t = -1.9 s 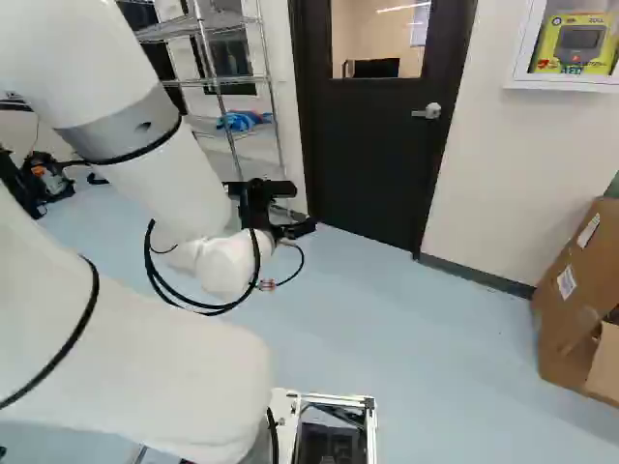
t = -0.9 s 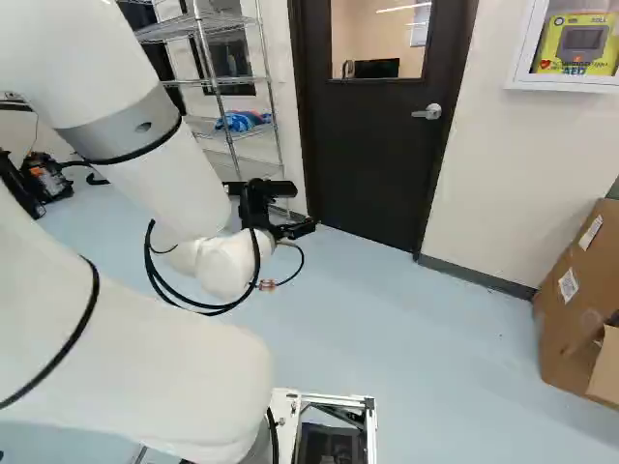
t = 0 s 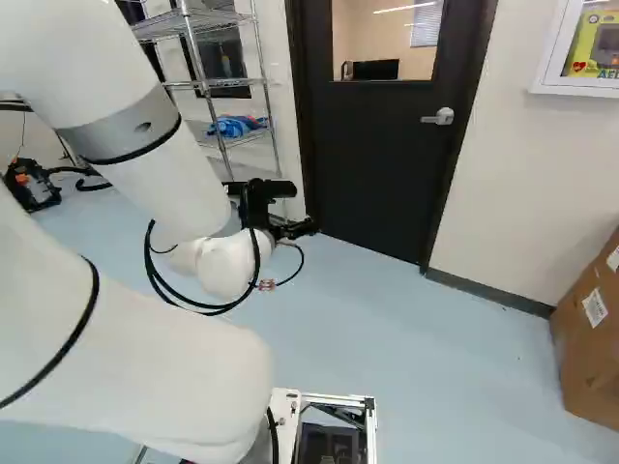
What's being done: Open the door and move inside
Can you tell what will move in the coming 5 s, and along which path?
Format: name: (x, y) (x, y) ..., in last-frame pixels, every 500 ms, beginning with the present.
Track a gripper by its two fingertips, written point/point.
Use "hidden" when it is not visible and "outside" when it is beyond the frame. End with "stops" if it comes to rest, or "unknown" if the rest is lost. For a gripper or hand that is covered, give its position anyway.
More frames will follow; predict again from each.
dark door with window and lever handle: (384, 117) (365, 121) (334, 126) (302, 130) (273, 134) (261, 139) (252, 143) stops
black robot gripper: (311, 219)/(315, 227) (311, 219)/(315, 227) (311, 219)/(315, 227) (311, 219)/(315, 227) (311, 219)/(315, 227) (311, 219)/(315, 227) (311, 219)/(315, 227) (311, 215)/(315, 223) (311, 205)/(315, 213) (312, 193)/(316, 201) (312, 178)/(316, 186)

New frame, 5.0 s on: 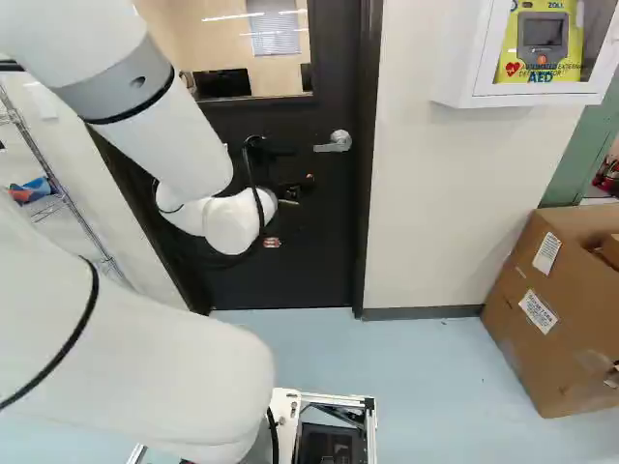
black robot gripper: (312, 178)/(316, 186) (315, 160)/(319, 167) (317, 143)/(321, 150) (318, 133)/(322, 140) (319, 130)/(323, 137) (322, 136)/(326, 143) (322, 145)/(326, 152) (322, 155)/(326, 161) (323, 164)/(327, 170) (323, 170)/(327, 177) (323, 174)/(327, 181)

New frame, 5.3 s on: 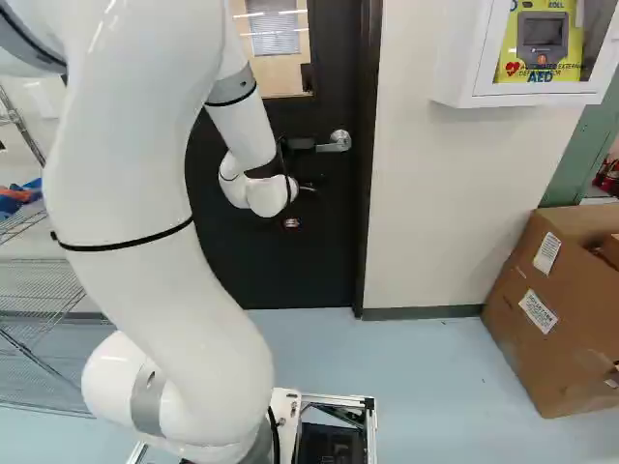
black robot gripper: (322, 175)/(326, 182) (323, 166)/(326, 172) (323, 156)/(327, 163) (324, 146)/(327, 152) (324, 137)/(328, 144) (326, 136)/(330, 142) (327, 138)/(331, 145) (328, 148)/(332, 155) (329, 159)/(333, 165) (331, 165)/(335, 172) (331, 169)/(335, 176)

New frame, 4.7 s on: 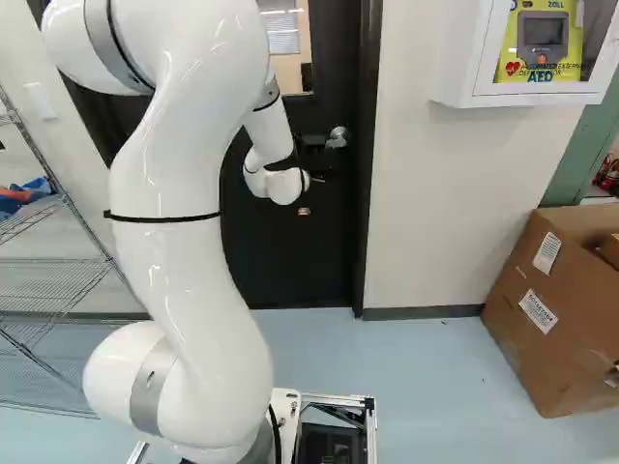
black robot gripper: (331, 167)/(335, 174) (331, 169)/(334, 175) (330, 167)/(334, 173) (329, 164)/(333, 170) (325, 161)/(329, 167) (321, 159)/(324, 164) (317, 157)/(321, 163) (315, 157)/(319, 163) (315, 158)/(319, 163) (315, 160)/(319, 166) (314, 163)/(318, 169)

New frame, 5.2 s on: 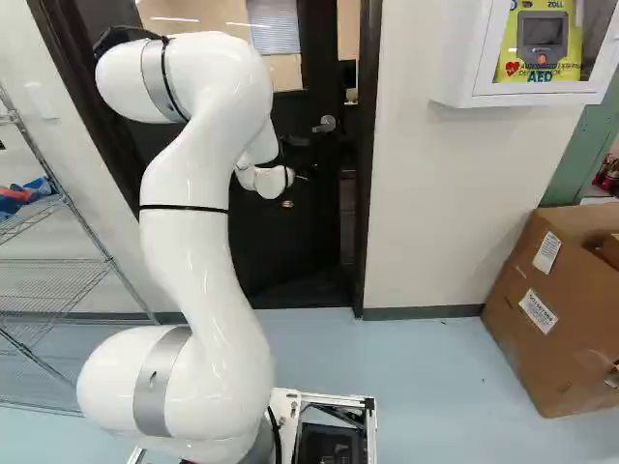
dark door with window and lever handle: (246, 135) (246, 135) (246, 135) (246, 135) (246, 135) (246, 135) (246, 135) (246, 135) (256, 136) (273, 137) (286, 138)
black robot gripper: (313, 164)/(317, 170) (310, 166)/(314, 172) (306, 171)/(310, 177) (304, 176)/(308, 183) (303, 182)/(307, 189) (304, 190)/(308, 197) (309, 197)/(313, 204) (314, 201)/(317, 208) stops

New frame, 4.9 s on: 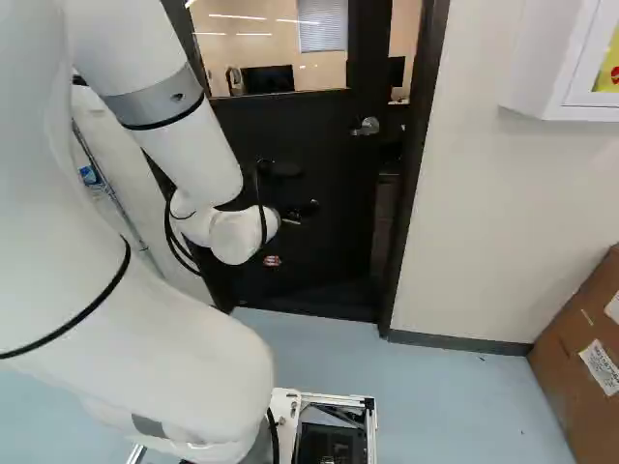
dark door with window and lever handle: (287, 137) (280, 140) (273, 143) (262, 146) (247, 150) (232, 154) stops
black robot gripper: (315, 202)/(319, 210) (315, 202)/(319, 210) (315, 202)/(319, 210) (315, 202)/(319, 210) (315, 202)/(319, 210) (315, 202)/(319, 210) (315, 201)/(318, 209) (314, 201)/(318, 208) (312, 199)/(316, 207) (304, 193)/(308, 201) (300, 189)/(304, 197)

